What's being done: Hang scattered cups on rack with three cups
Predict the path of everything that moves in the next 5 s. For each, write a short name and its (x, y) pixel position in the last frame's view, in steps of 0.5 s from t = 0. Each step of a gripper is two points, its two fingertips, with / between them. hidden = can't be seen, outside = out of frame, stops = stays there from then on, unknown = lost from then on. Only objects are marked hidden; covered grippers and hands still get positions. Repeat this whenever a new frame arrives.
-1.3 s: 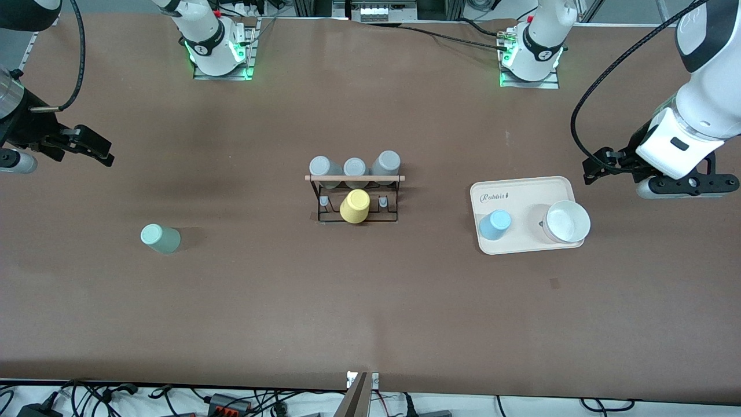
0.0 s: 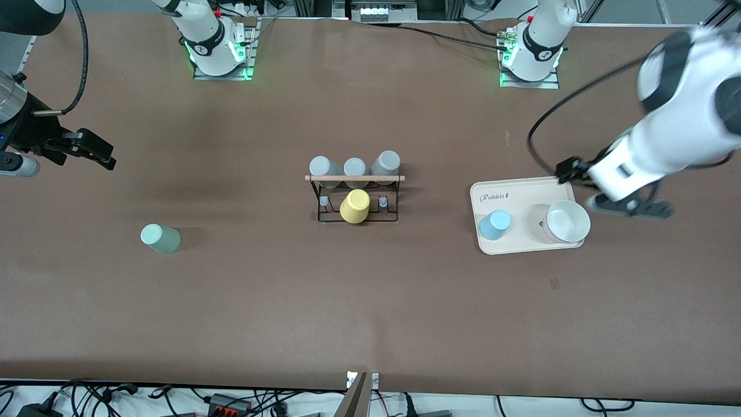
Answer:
light blue cup: (496, 225) (496, 225) (496, 225) (496, 225) (496, 225) hidden hidden hidden hidden hidden (382, 210)
mint green cup: (161, 239) (161, 239) (161, 239) (161, 239) (161, 239) (161, 239) (161, 239) (161, 239) (161, 239) (159, 243) (184, 235)
robot's left gripper: (558, 183)/(600, 188) (509, 218)/(543, 225) (490, 222)/(521, 229) (478, 216)/(508, 224) (484, 218)/(504, 224) (464, 203)/(486, 212) (409, 192)/(434, 201) (388, 196)/(412, 203) (374, 189)/(398, 197) (374, 192)/(396, 200) (383, 206)/(416, 216)
robot's right gripper: (65, 161)/(110, 166) (65, 161)/(110, 166) (65, 161)/(110, 166) (64, 162)/(109, 167) (76, 172)/(119, 177) (86, 190)/(125, 195) (114, 221)/(148, 223) (134, 232)/(165, 232) (138, 233)/(163, 232) (138, 238)/(160, 237) (153, 231)/(177, 230)

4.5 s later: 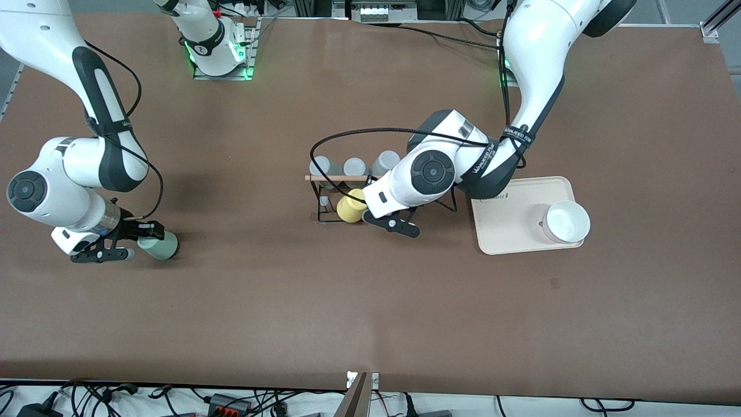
mint green cup: (157, 243) (183, 235) (235, 222) (290, 208) (311, 204) (317, 207) (324, 209) stops
robot's left gripper: (374, 192)/(396, 200) (381, 204)/(414, 214) (502, 228)/(543, 230) (552, 172)/(597, 170) (558, 180)/(600, 176) (568, 181)/(611, 177) (586, 186)/(627, 181) (590, 180)/(632, 178) (588, 178)/(631, 176) (580, 176)/(623, 176) (579, 175)/(622, 176)
robot's right gripper: (138, 237)/(160, 236) (150, 232)/(174, 231) (218, 213)/(243, 215) (277, 191)/(301, 197) (303, 187)/(326, 194) (309, 198)/(332, 204) (312, 201)/(334, 206) (307, 202)/(336, 210) (261, 205)/(298, 215) (139, 209)/(180, 220) (76, 183)/(119, 190)

